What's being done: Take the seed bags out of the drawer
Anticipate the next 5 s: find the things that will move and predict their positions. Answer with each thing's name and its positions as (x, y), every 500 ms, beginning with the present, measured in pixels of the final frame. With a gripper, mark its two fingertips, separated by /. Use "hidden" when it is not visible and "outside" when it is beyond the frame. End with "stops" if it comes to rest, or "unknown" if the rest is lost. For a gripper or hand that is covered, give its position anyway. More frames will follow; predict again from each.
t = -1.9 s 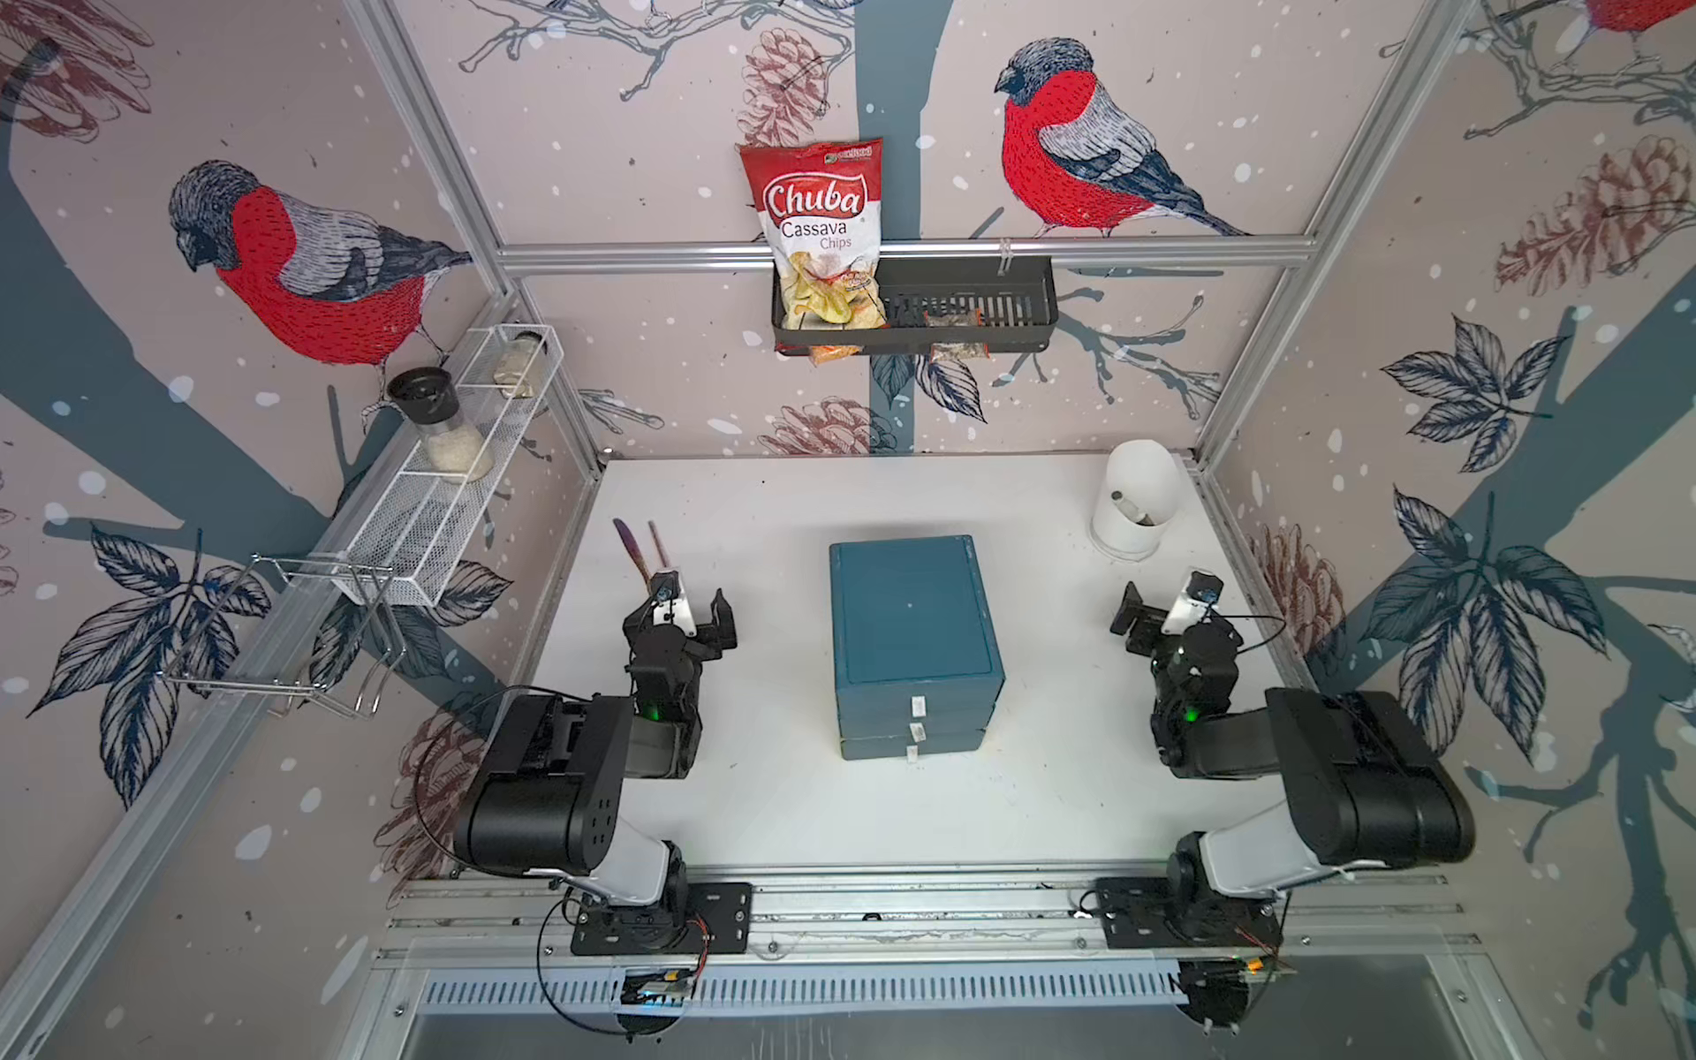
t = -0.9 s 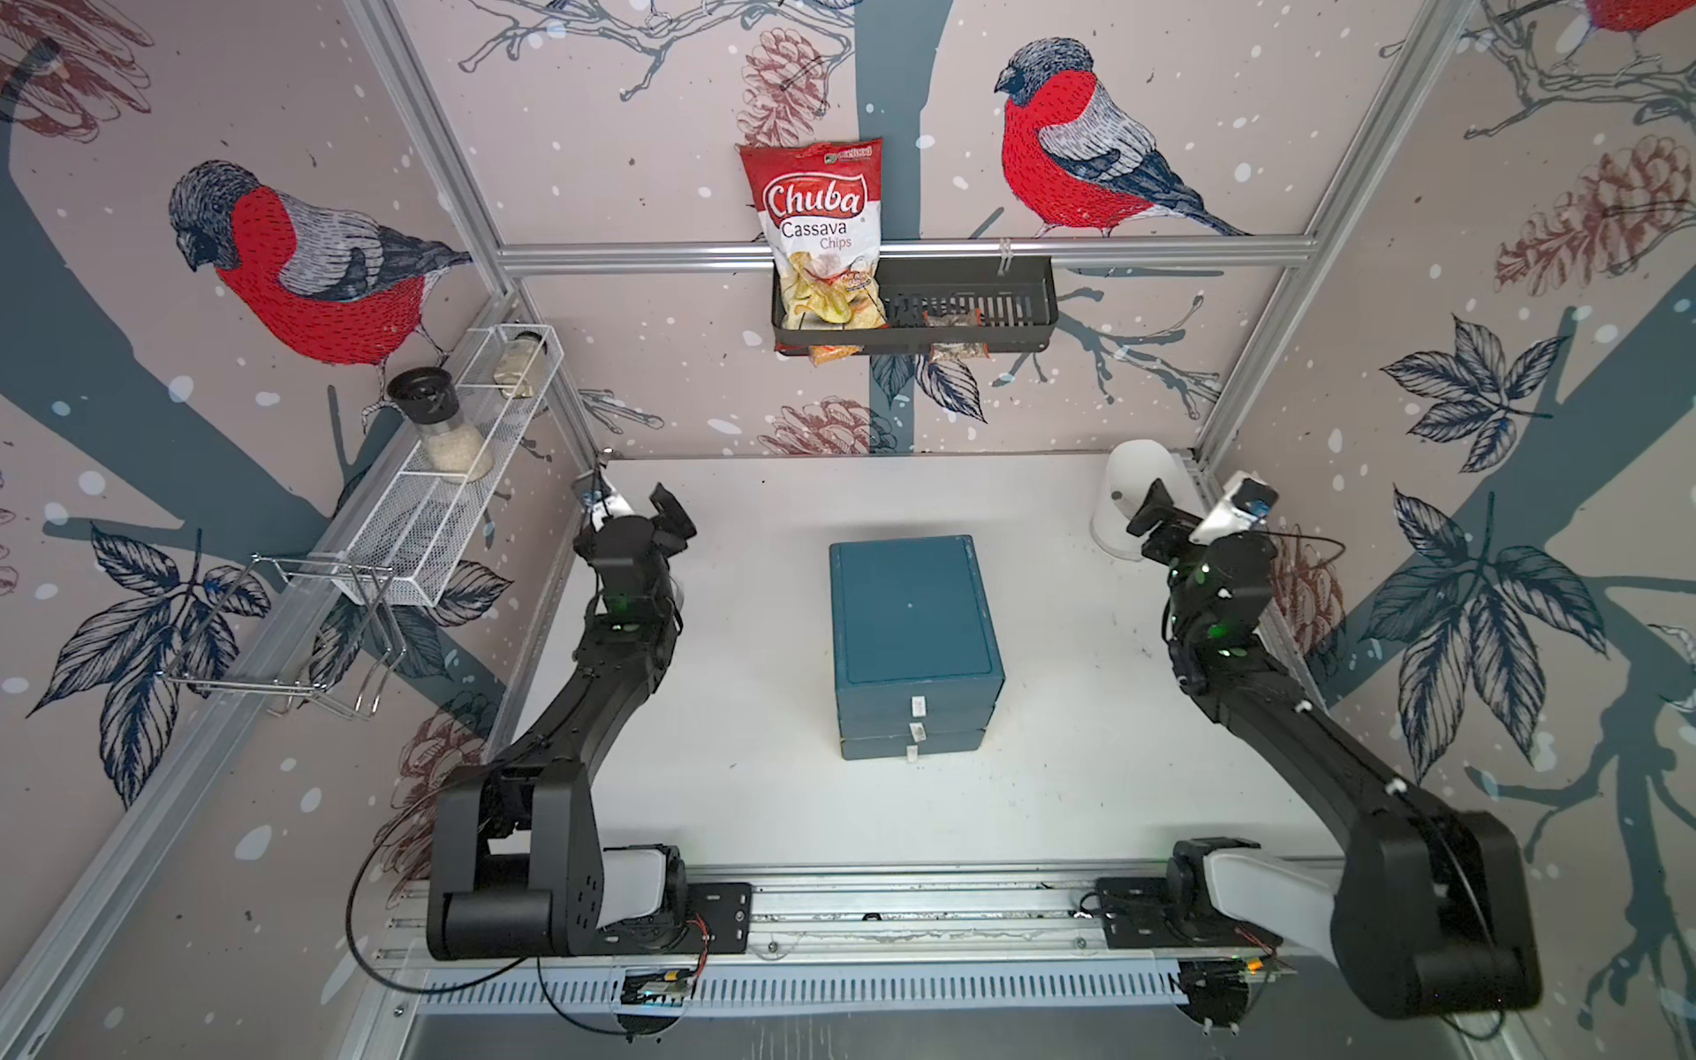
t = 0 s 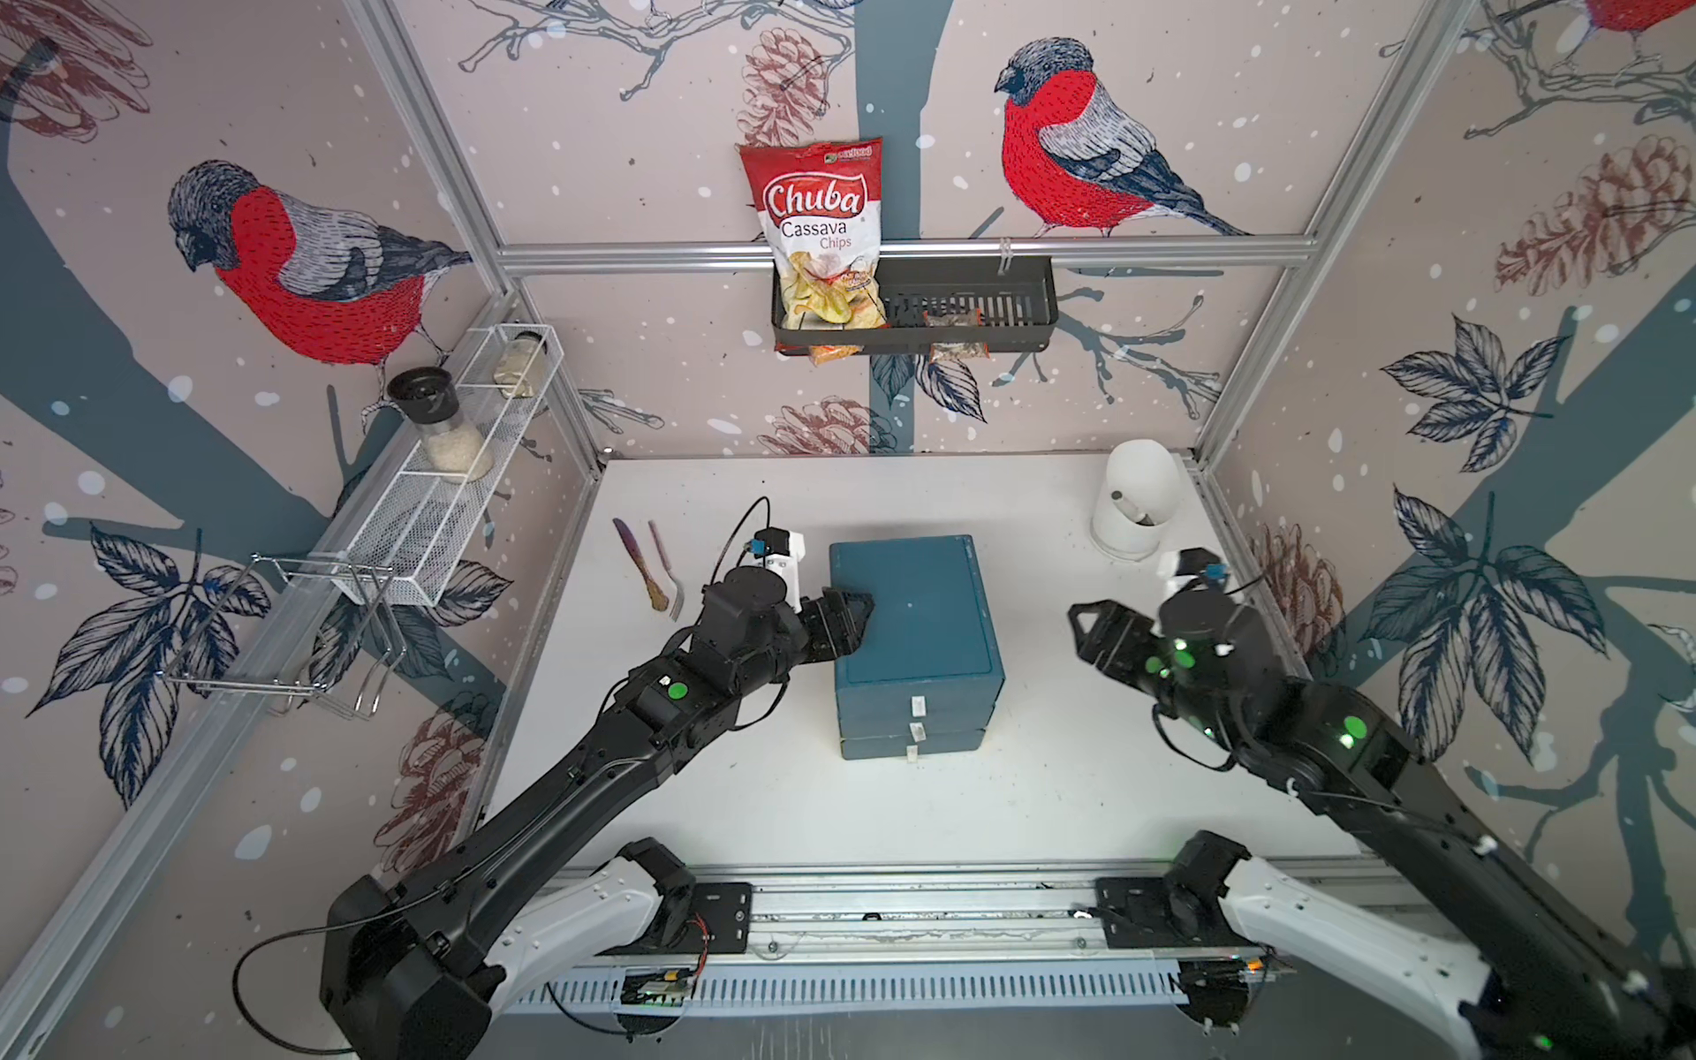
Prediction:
teal drawer cabinet: (914, 641) (914, 641) (909, 622) (912, 607) stops
teal drawer with white tab: (914, 633) (914, 633) (909, 614) (912, 599) (909, 614) (913, 632) (919, 670) stops
teal drawer with white tab: (912, 670) (912, 670) (908, 653) (909, 636) hidden hidden hidden hidden hidden hidden hidden
green seed bag: hidden hidden hidden hidden (890, 620) (893, 635) (897, 670) stops
robot's left gripper: (831, 606)/(871, 598) (828, 639)/(860, 636) (838, 658)/(870, 655) (834, 619)/(869, 613) (826, 599)/(859, 591) (813, 594)/(856, 585) (812, 608)/(853, 596) (816, 602)/(858, 590) (816, 579)/(859, 570) (803, 610)/(846, 607) (826, 664)/(852, 662)
robot's right gripper: (1068, 611)/(1115, 631) (904, 701)/(961, 701) (905, 685)/(929, 685) (908, 670)/(911, 670) (900, 686)/(904, 685) (909, 713)/(913, 713) (917, 756)/(921, 756) (920, 748)/(923, 748) (899, 762)/(966, 756) (937, 642)/(1000, 647) (905, 657)/(960, 656)

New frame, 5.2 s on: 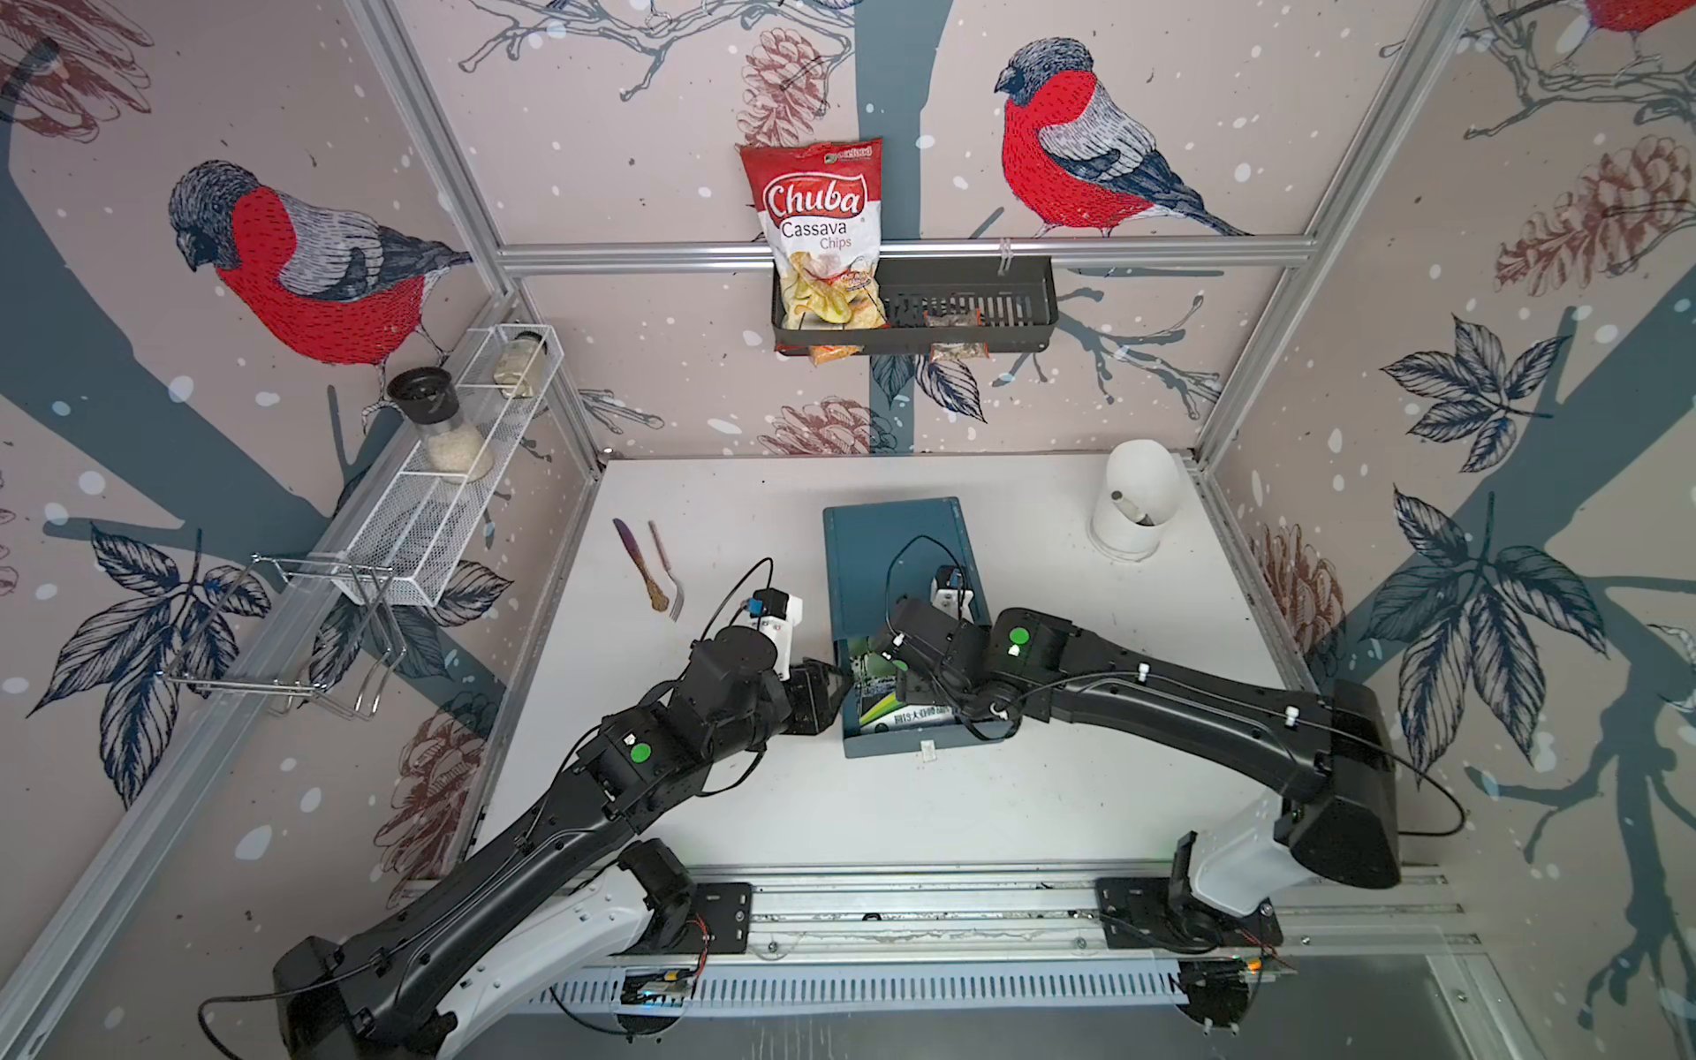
green seed bag: (898, 678) (894, 679) (886, 680) (893, 679) (908, 693) (916, 694) (1043, 605) (1190, 702) (1150, 705) (1132, 713) (1135, 714)
robot's left gripper: (829, 675)/(852, 674) (837, 677)/(856, 677) (836, 671)/(851, 670) (834, 666)/(848, 665) (824, 666)/(848, 664) (827, 667)/(848, 665) (827, 662)/(842, 658) (823, 657)/(836, 653) (823, 651)/(832, 646) (829, 656)/(857, 642) (800, 602)/(864, 593)
robot's right gripper: (905, 666)/(957, 666) (902, 659)/(923, 661) (905, 658)/(907, 658) (911, 648)/(914, 648) (931, 660)/(933, 661) (942, 659)/(944, 660) (1064, 587)/(1066, 588) (1231, 690)/(1233, 692) (1186, 697)/(1188, 699) (1141, 695)/(1180, 734) (1024, 622)/(1083, 639)

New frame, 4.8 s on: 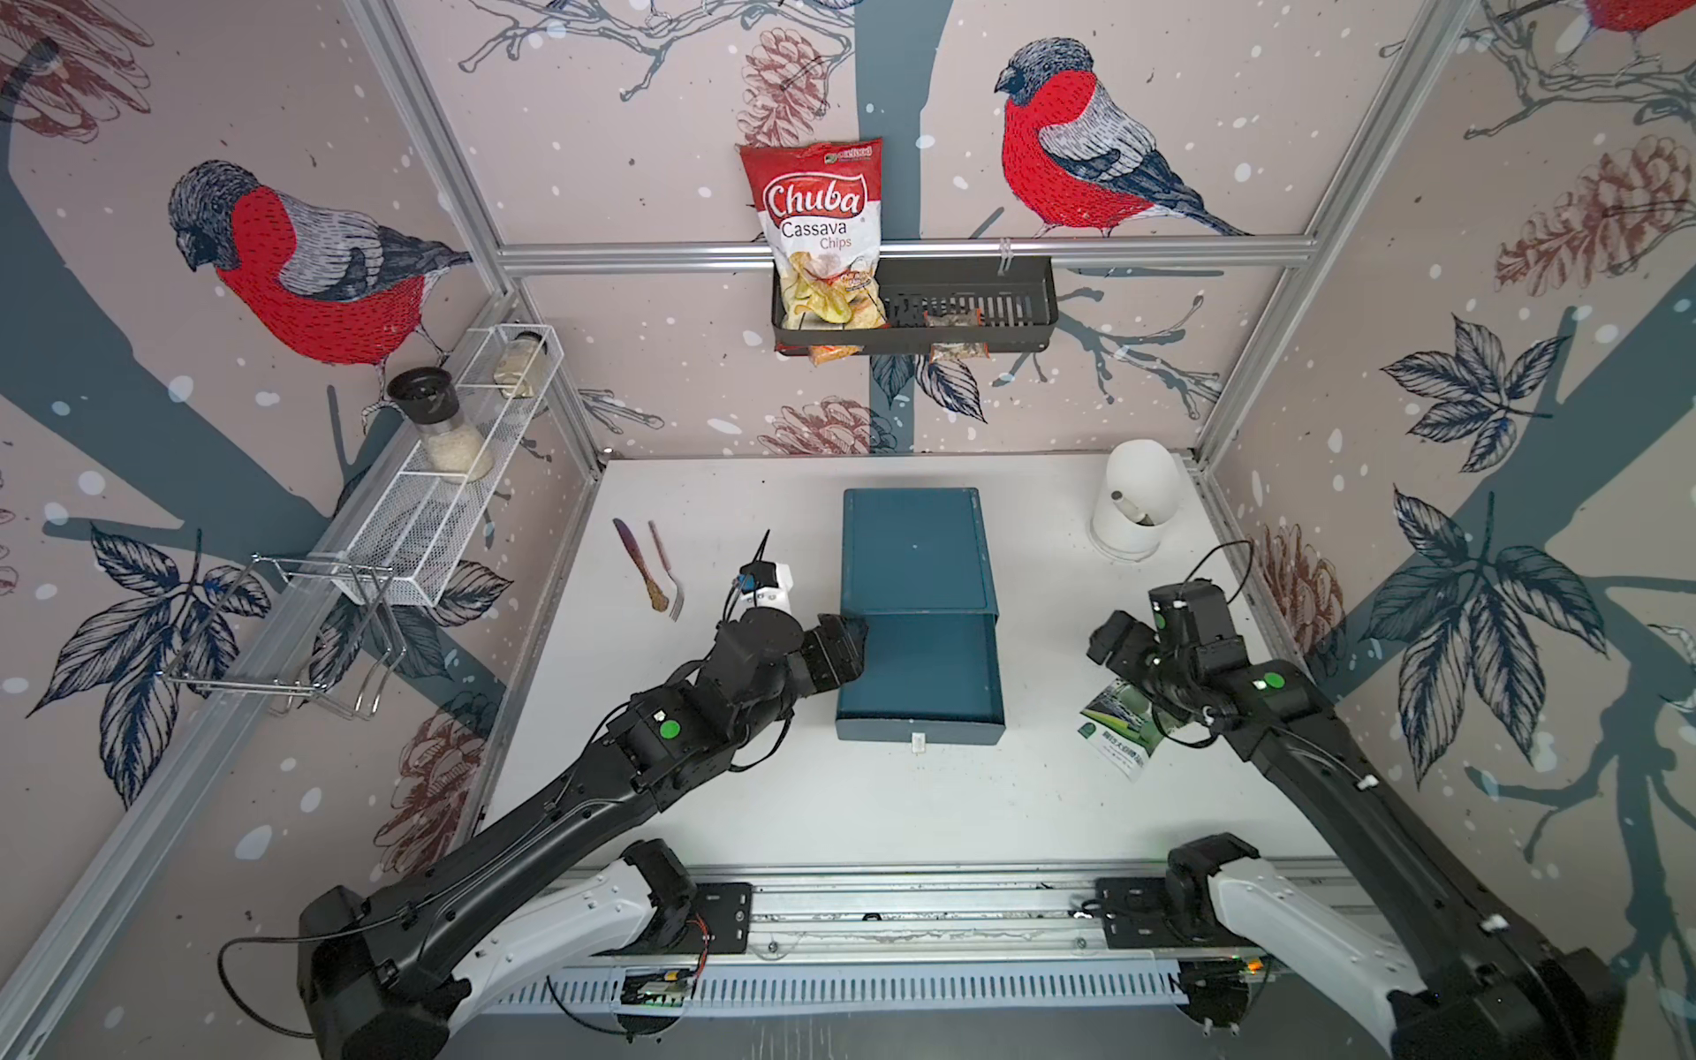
teal drawer with white tab: (920, 670) (920, 670) (920, 670) (924, 644) (920, 609) (919, 607) (917, 592) (913, 579) stops
robot's left gripper: (815, 635)/(864, 620) (801, 583)/(854, 572) (833, 587)/(874, 581) (836, 587)/(871, 583) (827, 593)/(865, 589) (827, 594)/(866, 588) (832, 586)/(863, 583) (833, 582)/(858, 581) stops
robot's right gripper: (1093, 636)/(1149, 672) (901, 725)/(969, 702) (883, 769)/(943, 753) (900, 718)/(955, 717) (894, 692)/(956, 690) (911, 720)/(967, 715) (914, 667)/(934, 667) (907, 631)/(918, 631) (884, 659)/(935, 653) (932, 668)/(952, 671) (913, 665)/(927, 669)

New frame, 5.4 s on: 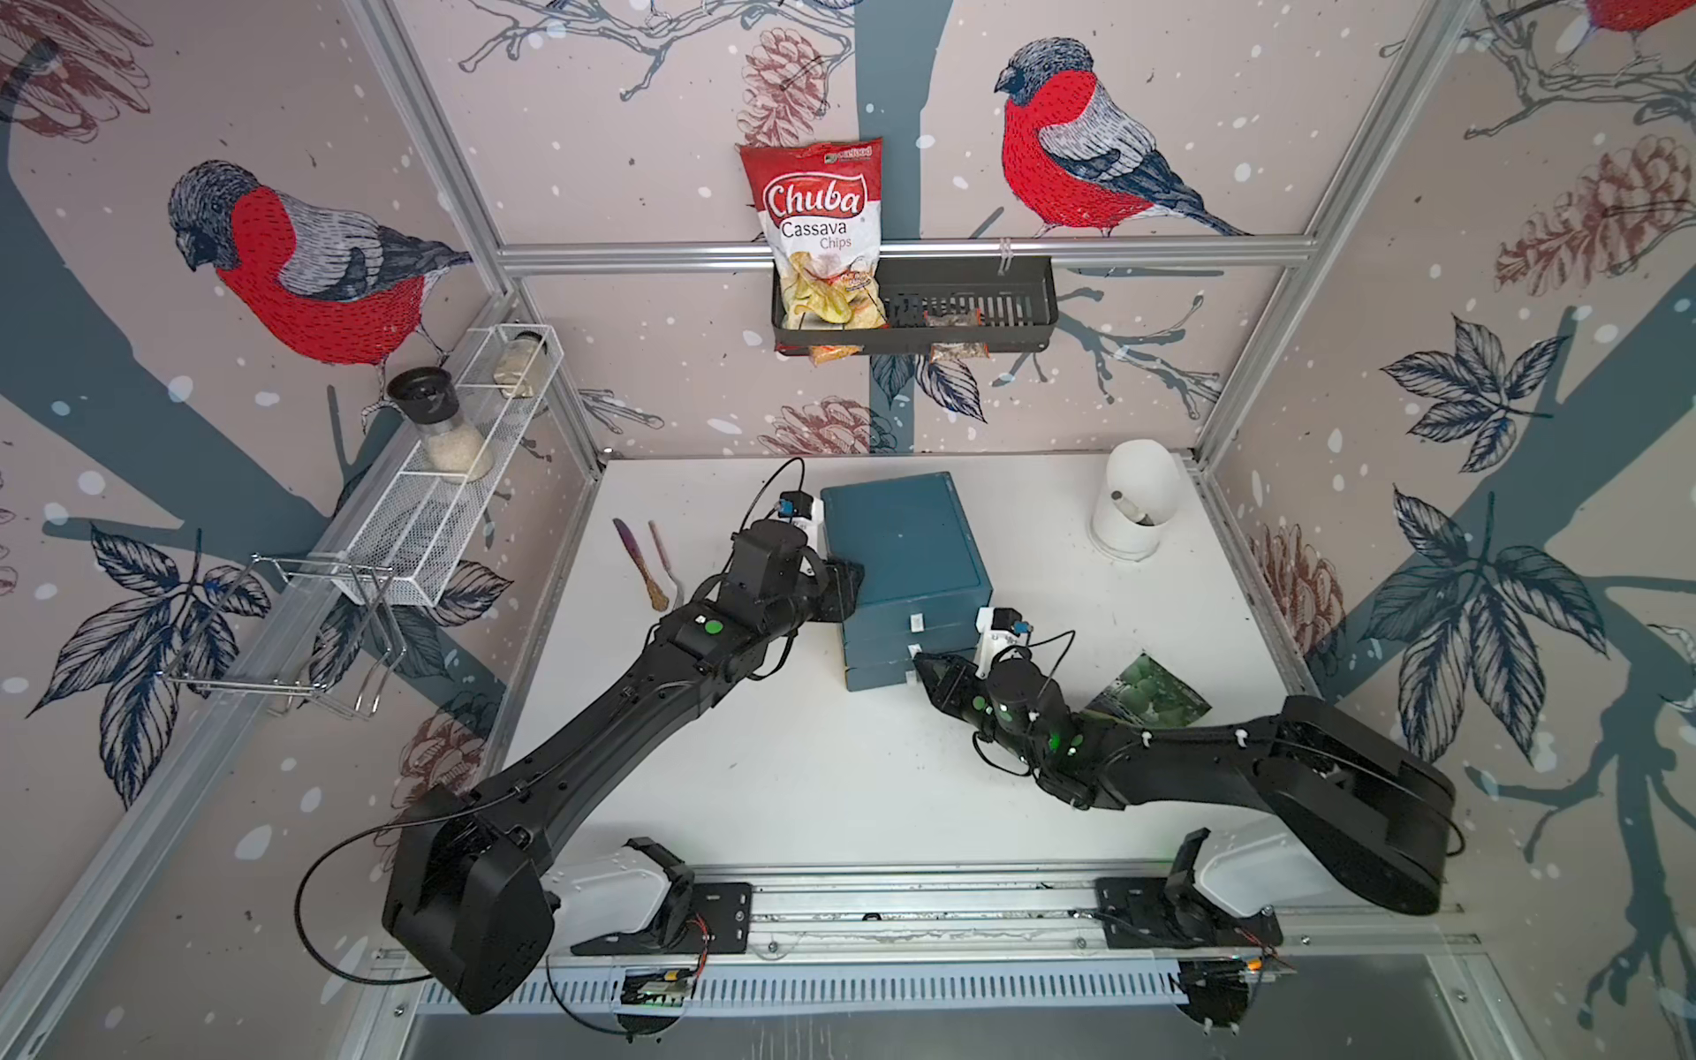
teal drawer with white tab: (904, 607) (900, 619) (896, 644) (922, 668) stops
robot's left gripper: (829, 571)/(860, 571) (827, 571)/(860, 572) (833, 568)/(863, 566) (847, 569)/(874, 566) (846, 571)/(876, 565) (838, 572)/(874, 567) (823, 624)/(861, 620) (824, 670)/(857, 666) (832, 658)/(868, 654) (820, 570)/(861, 563) (838, 581)/(871, 575)
robot's right gripper: (917, 656)/(925, 659) (906, 662)/(907, 662) (901, 720)/(903, 720) (934, 743)/(935, 743) (949, 736)/(982, 744) (977, 721)/(987, 727) (963, 685)/(970, 691) (911, 661)/(953, 666) (925, 672)/(972, 674) (995, 669)/(1035, 677) (994, 680)/(1018, 684)

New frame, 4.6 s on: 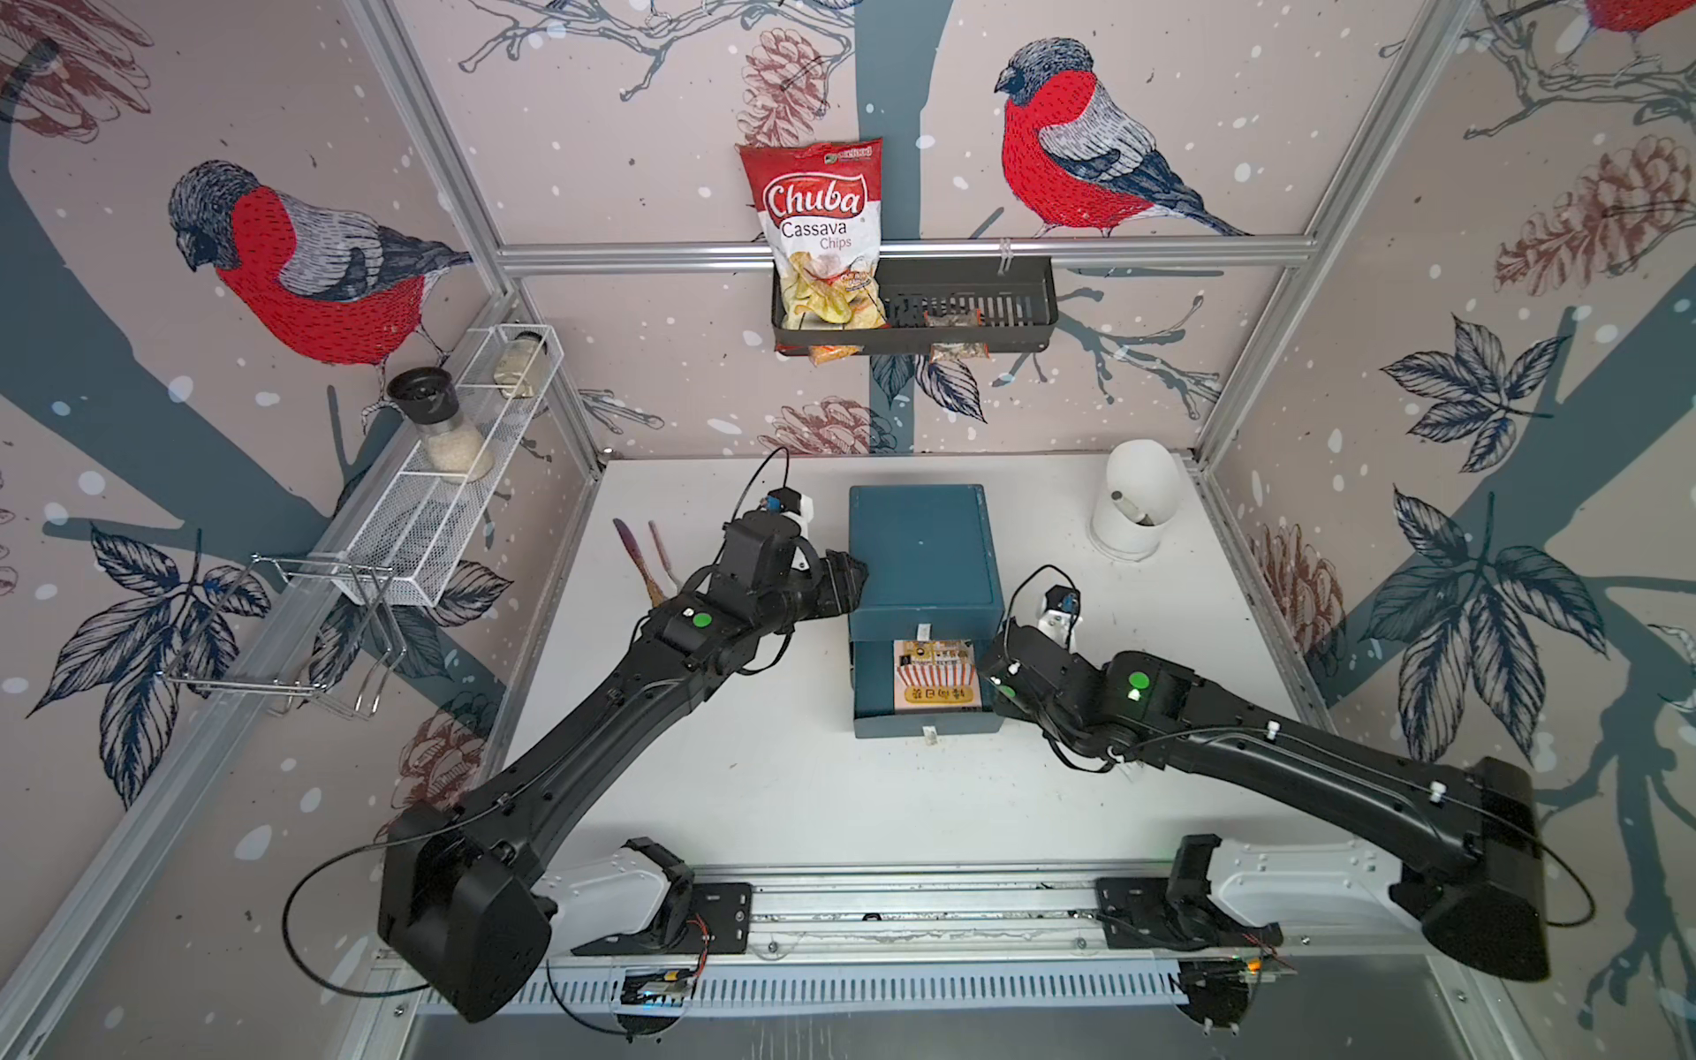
orange striped seed bag: (936, 657) (936, 657) (932, 667) (935, 683) (938, 689) (938, 689) (933, 694) (936, 691) (938, 689) (941, 686) (943, 668)
robot's left gripper: (827, 574)/(866, 567) (838, 581)/(871, 575) (844, 584)/(870, 577) (845, 585)/(869, 576) (837, 591)/(867, 578) (816, 604)/(847, 592) (830, 676)/(859, 670) (837, 696)/(865, 689) (853, 706)/(880, 701) (863, 708)/(881, 703) (868, 707)/(881, 704)
robot's right gripper: (999, 672)/(1035, 678) (993, 680)/(1016, 683) (991, 693)/(994, 693) (996, 706)/(1015, 707) (930, 681)/(983, 682) (920, 654)/(971, 660) (912, 658)/(965, 663) (919, 666)/(971, 670) (956, 636)/(1000, 643) (945, 670)/(990, 675) (927, 647)/(970, 653)

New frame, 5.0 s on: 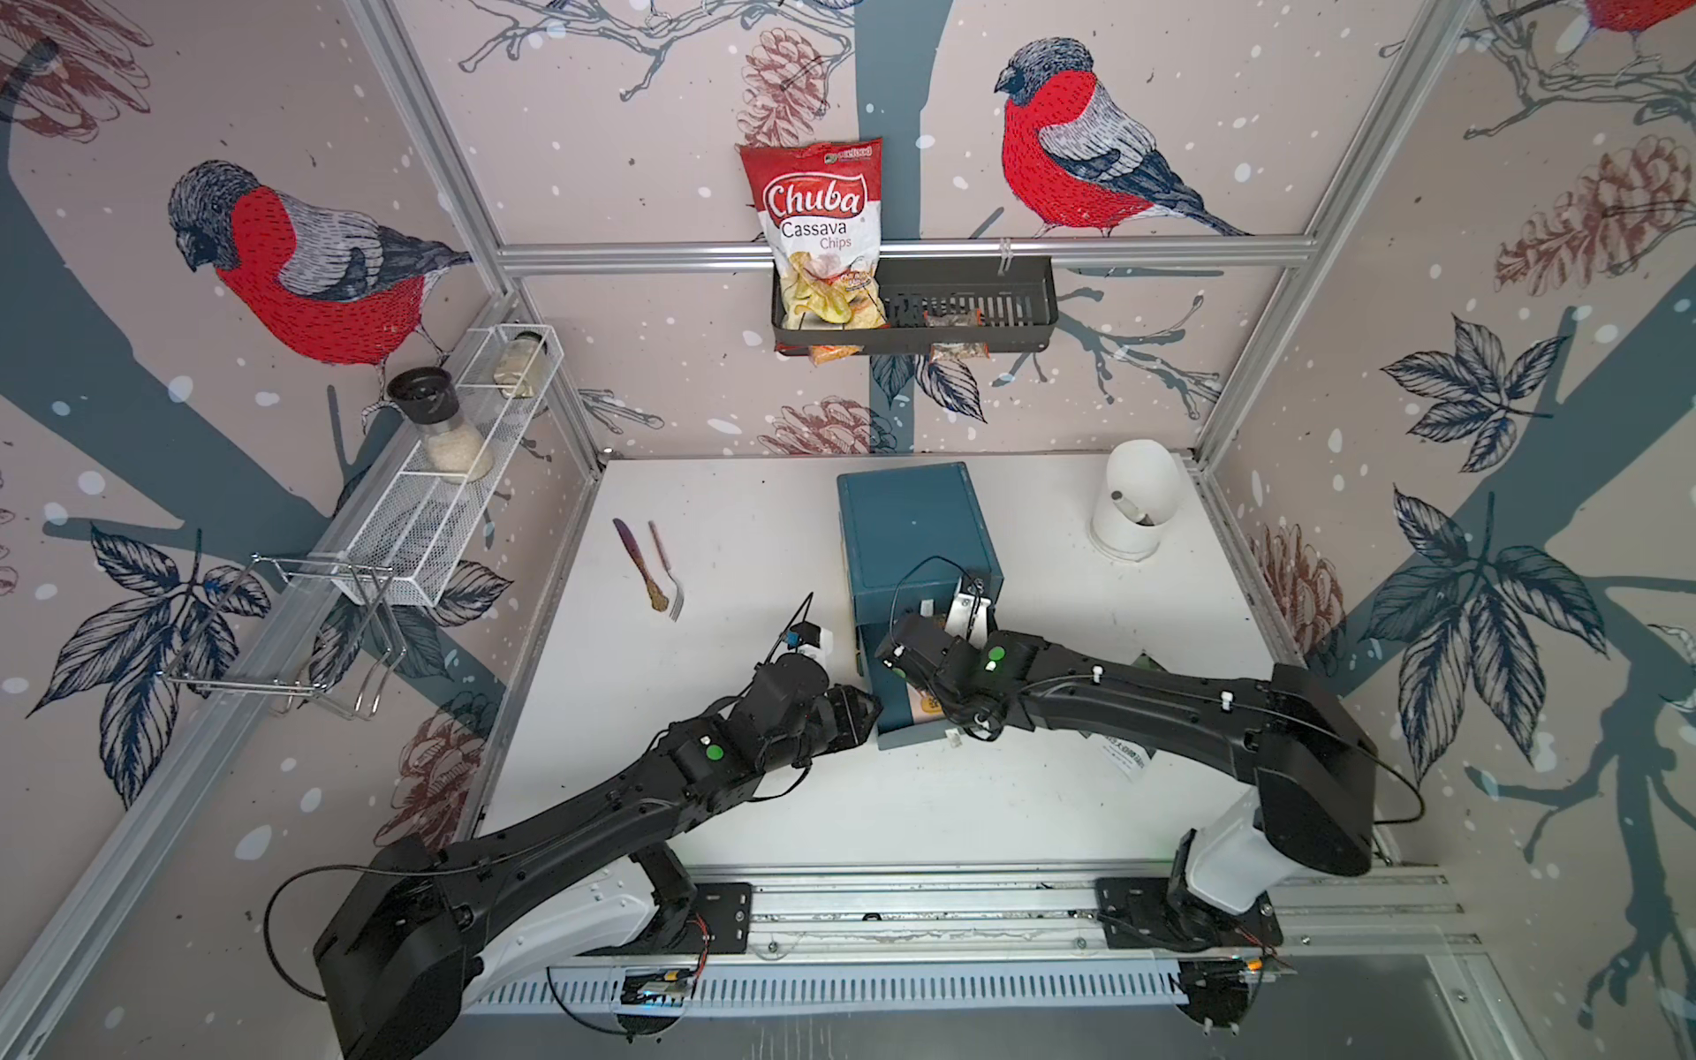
orange striped seed bag: (943, 668) (941, 665) (931, 664) (922, 663) (904, 660) (899, 658) (905, 656) (968, 643) (1099, 625) (1119, 658) (1107, 648)
robot's left gripper: (868, 707)/(881, 704) (870, 703)/(880, 701) (862, 696)/(867, 695) (863, 695)/(868, 694) (864, 694)/(868, 693) (855, 697)/(871, 694) (840, 688)/(878, 681) (833, 655)/(881, 649) (819, 643)/(864, 634) (815, 650)/(857, 642) (813, 659)/(854, 650)
robot's right gripper: (927, 647)/(970, 653) (942, 667)/(989, 674) (931, 675)/(973, 679) (918, 658)/(965, 664) (913, 666)/(943, 671) (917, 660)/(919, 660) (931, 648)/(933, 649) (995, 649)/(996, 649) (1128, 646)/(1130, 647) (1165, 679)/(1166, 681) (1109, 664)/(1111, 666)

